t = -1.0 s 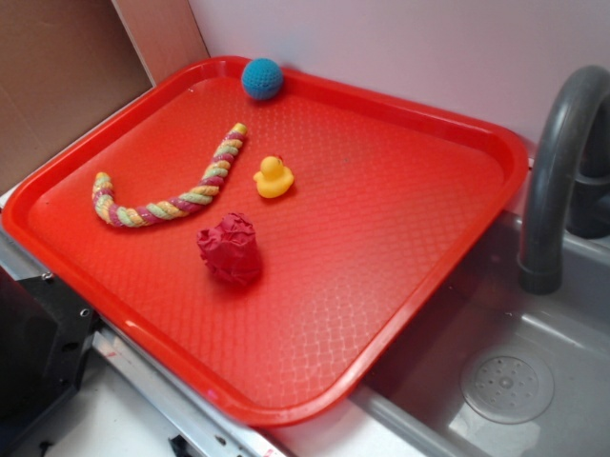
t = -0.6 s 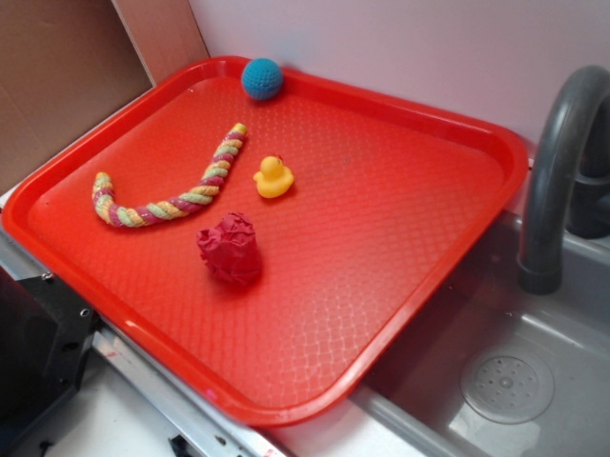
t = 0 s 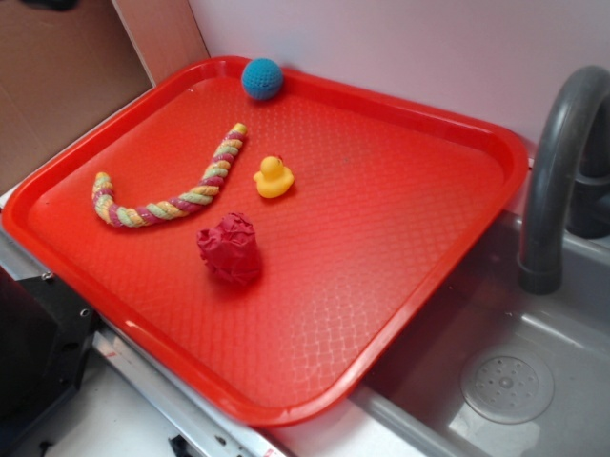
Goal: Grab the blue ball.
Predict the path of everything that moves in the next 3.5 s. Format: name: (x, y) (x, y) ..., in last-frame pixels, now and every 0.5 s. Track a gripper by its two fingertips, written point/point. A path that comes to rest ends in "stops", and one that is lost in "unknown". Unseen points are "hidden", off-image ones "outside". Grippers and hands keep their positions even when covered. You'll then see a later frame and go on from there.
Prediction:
blue crocheted ball: (262, 79) (262, 79) (262, 79) (266, 82) (269, 86) (251, 72) (183, 1) hidden
robot's right gripper: outside outside (201, 14)/(256, 23) (243, 55)/(290, 66) (269, 84)/(306, 97) (263, 79)/(288, 88) outside/(218, 2) outside

